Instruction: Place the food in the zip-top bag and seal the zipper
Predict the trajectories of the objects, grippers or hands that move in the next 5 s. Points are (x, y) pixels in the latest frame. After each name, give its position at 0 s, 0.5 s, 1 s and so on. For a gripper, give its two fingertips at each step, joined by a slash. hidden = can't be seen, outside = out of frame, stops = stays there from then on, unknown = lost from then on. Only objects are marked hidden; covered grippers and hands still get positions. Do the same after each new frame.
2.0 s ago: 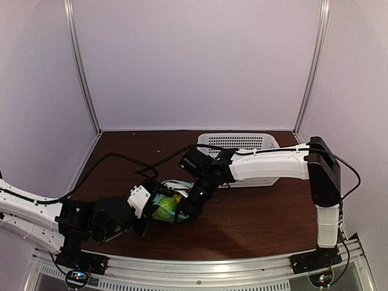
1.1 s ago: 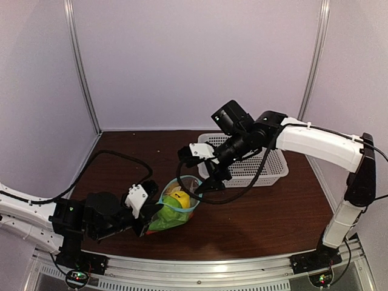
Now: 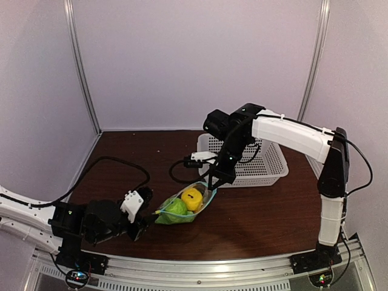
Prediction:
clear zip-top bag of toy vegetables: (184, 204) (188, 210) (190, 212) (191, 212) (191, 213) (189, 212) (184, 211) (180, 214) (178, 216) (179, 212) (178, 212)
robot's left gripper: (149, 206)/(158, 216) (152, 213)/(159, 223) (167, 226)/(173, 238) (170, 223)/(176, 233) (176, 229)/(178, 233) (177, 224)/(177, 224) (168, 212)/(168, 212) (164, 211)/(164, 211) (162, 210)/(162, 210) (160, 209)/(160, 209) (159, 208)/(159, 208)
robot's right gripper: (211, 189)/(211, 189) (212, 193)/(212, 193) (212, 194)/(212, 194) (212, 196)/(212, 196) (212, 195)/(212, 195) (214, 194)/(215, 189) (205, 188)/(199, 174) (175, 205)/(169, 192) (163, 212)/(159, 204) (161, 208)/(160, 205) (161, 204)/(161, 203)

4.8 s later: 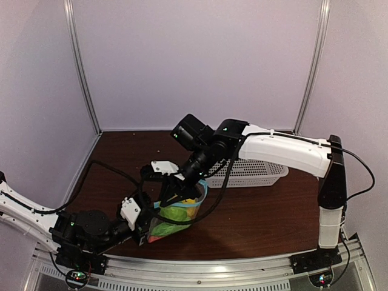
clear zip-top bag of toy vegetables: (178, 212) (178, 212) (178, 212) (178, 212) (176, 212) (172, 211) (170, 212) (172, 212) (175, 208) (182, 200) (189, 203)
robot's left gripper: (159, 209)/(159, 209) (160, 208)/(160, 208) (154, 201)/(158, 205) (159, 205)/(160, 206) (159, 204)/(159, 204) (145, 201)/(145, 201) (142, 201)/(142, 201) (143, 203)/(143, 203) (144, 200)/(144, 200) (161, 191)/(161, 191) (154, 174)/(169, 181)
robot's right gripper: (161, 206)/(160, 203) (161, 204)/(161, 203) (161, 203)/(161, 202) (161, 202)/(161, 202) (161, 203)/(160, 202) (167, 196)/(167, 195) (194, 188)/(194, 188) (201, 187)/(201, 186) (205, 185)/(205, 184) (217, 182)/(217, 181) (220, 184)/(220, 178)

